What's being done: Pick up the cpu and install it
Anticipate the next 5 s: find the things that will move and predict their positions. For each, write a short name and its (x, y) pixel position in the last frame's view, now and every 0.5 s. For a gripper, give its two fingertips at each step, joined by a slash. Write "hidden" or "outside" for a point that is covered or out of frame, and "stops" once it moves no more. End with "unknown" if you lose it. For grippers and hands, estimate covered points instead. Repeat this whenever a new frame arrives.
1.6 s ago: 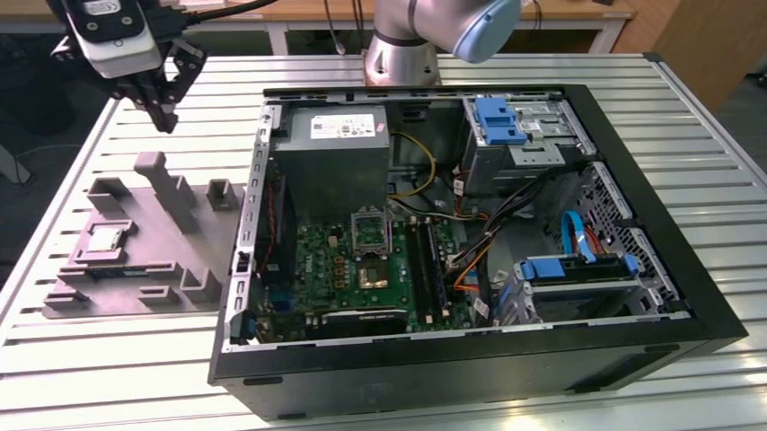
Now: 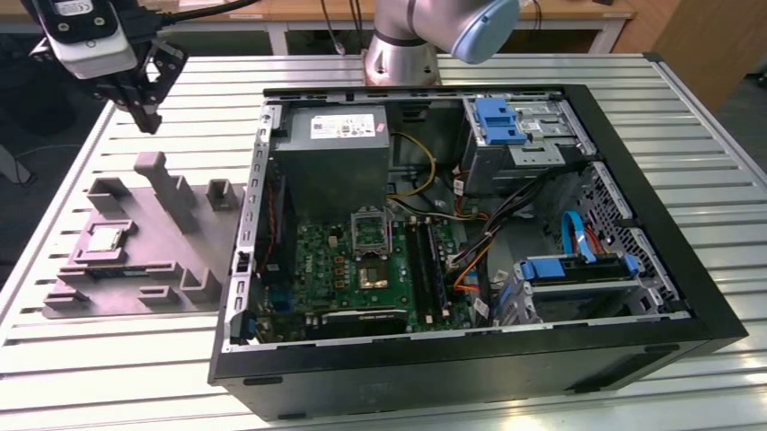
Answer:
gripper: (156, 138)/(156, 138) (154, 139)/(153, 139) (151, 139)/(151, 139) (149, 139)/(149, 139) (147, 140)/(146, 140) (146, 140)/(145, 140) (145, 140)/(145, 140) (143, 140)/(143, 140) (139, 141)/(139, 141) stops

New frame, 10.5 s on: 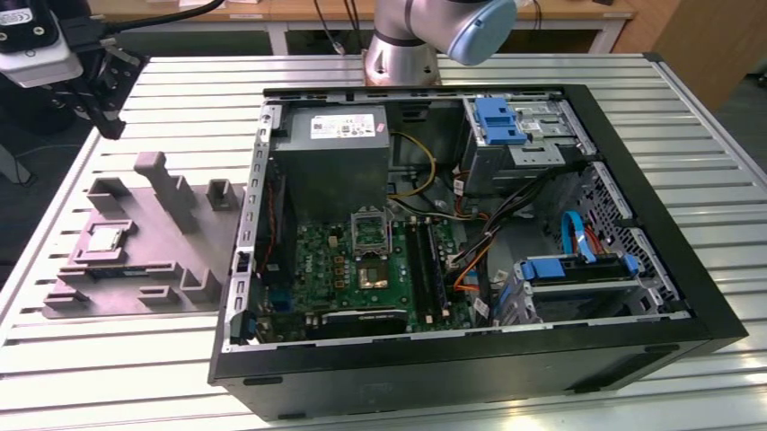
gripper: (120, 145)/(120, 145) (118, 145)/(117, 145) (116, 145)/(116, 145) (115, 145)/(114, 145) (113, 145)/(113, 145) (112, 145)/(112, 145) (111, 146)/(111, 146) (109, 146)/(108, 146) (104, 146)/(104, 146) (100, 147)/(99, 147) (95, 147)/(95, 147)

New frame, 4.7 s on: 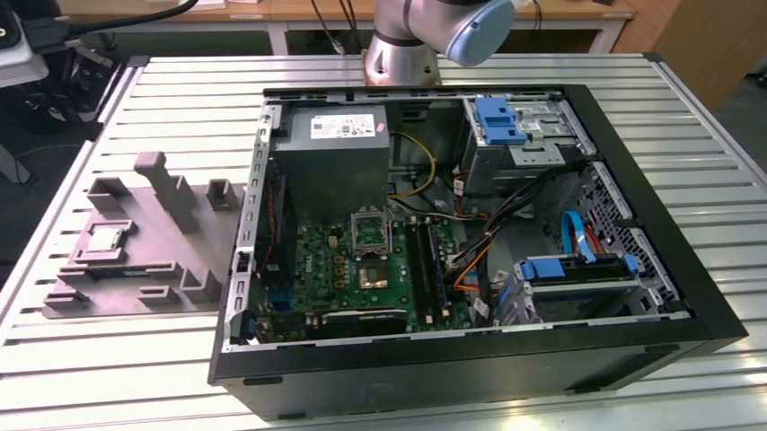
gripper: (98, 147)/(97, 147) (94, 147)/(93, 147) (90, 147)/(89, 147) (87, 148)/(87, 148) (85, 148)/(84, 148) (82, 148)/(82, 148) (80, 148)/(79, 148) stops

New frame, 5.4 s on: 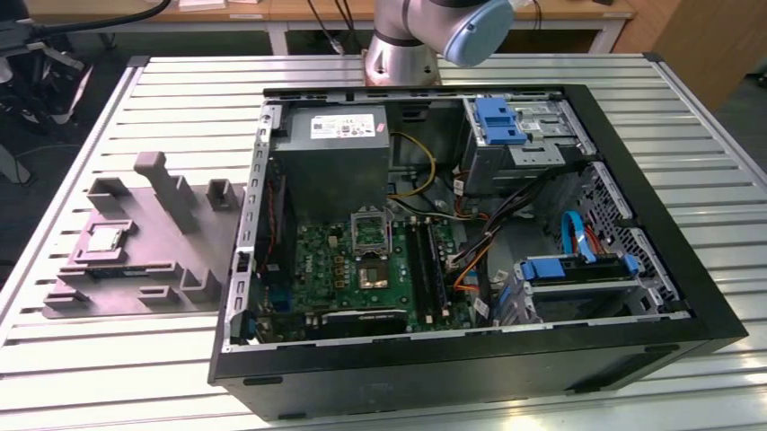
gripper: (74, 149)/(73, 149) (73, 150)/(72, 150) (72, 150)/(71, 150) (71, 150)/(71, 150) (69, 150)/(69, 150) (67, 151)/(66, 151) (63, 151)/(62, 151) (59, 151)/(59, 151) (56, 152)/(55, 152) (53, 152)/(52, 152) (48, 152)/(47, 152)

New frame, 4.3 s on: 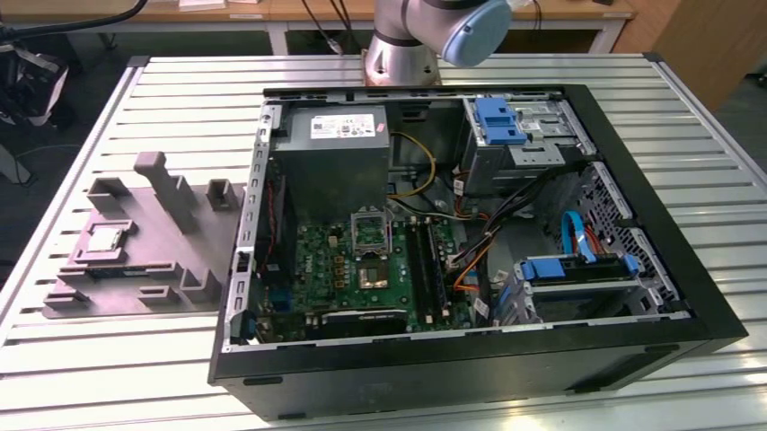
gripper: (54, 152)/(53, 152) (50, 152)/(50, 152) (44, 153)/(43, 153) (39, 153)/(38, 153) (38, 153)/(37, 153) (38, 153)/(37, 153) (39, 153)/(36, 153) (48, 154)/(27, 153) (55, 153)/(17, 152) (61, 151)/(7, 151) (62, 152)/(7, 153)

